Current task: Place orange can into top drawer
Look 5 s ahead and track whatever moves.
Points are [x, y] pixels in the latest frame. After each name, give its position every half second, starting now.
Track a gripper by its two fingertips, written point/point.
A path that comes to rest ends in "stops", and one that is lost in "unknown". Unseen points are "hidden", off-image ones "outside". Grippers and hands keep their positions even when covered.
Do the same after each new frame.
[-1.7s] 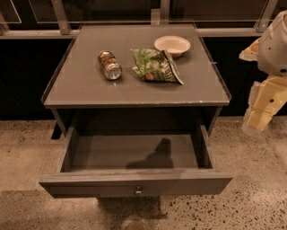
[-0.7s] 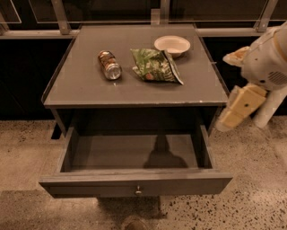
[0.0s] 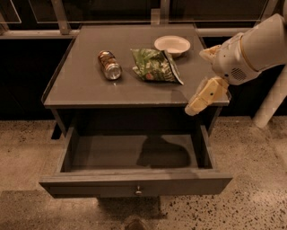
robot gripper: [190, 111]/[201, 53] [173, 107]/[184, 53] [157, 103]/[167, 52] [139, 95]/[148, 49] [126, 90]/[133, 46] [117, 86]/[124, 44] [114, 88]/[121, 49] [112, 88]/[119, 52] [108, 84]/[114, 49] [108, 83]/[113, 50] [107, 80]/[111, 56]

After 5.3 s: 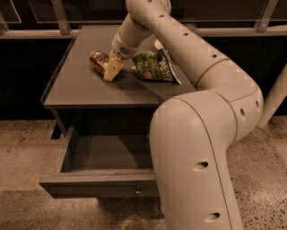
orange can: [104, 64] [103, 64] [101, 64] [106, 65] [109, 69] [109, 80] [107, 82] [110, 91] [115, 110] [126, 126] [138, 132]
robot gripper: [107, 79]/[110, 60] [108, 78]/[110, 60] [107, 79]/[110, 61] [113, 81]/[116, 62] [118, 87]/[121, 66] [119, 99]/[122, 76] [117, 101]/[120, 77] [120, 112]/[123, 87] [123, 134]/[127, 106] [131, 152]/[138, 123] [141, 157]/[148, 131]

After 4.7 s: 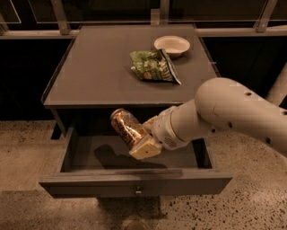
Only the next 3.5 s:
orange can: [130, 130] [142, 133] [150, 135] [155, 137] [160, 139] [159, 139] [159, 139] [159, 149]
robot gripper: [134, 156]/[141, 128] [144, 158]/[152, 133] [151, 158]/[158, 135] [155, 158]/[162, 137] [160, 158]/[167, 139] [159, 158]/[166, 139] [158, 159]/[165, 139] [156, 163]/[172, 136]

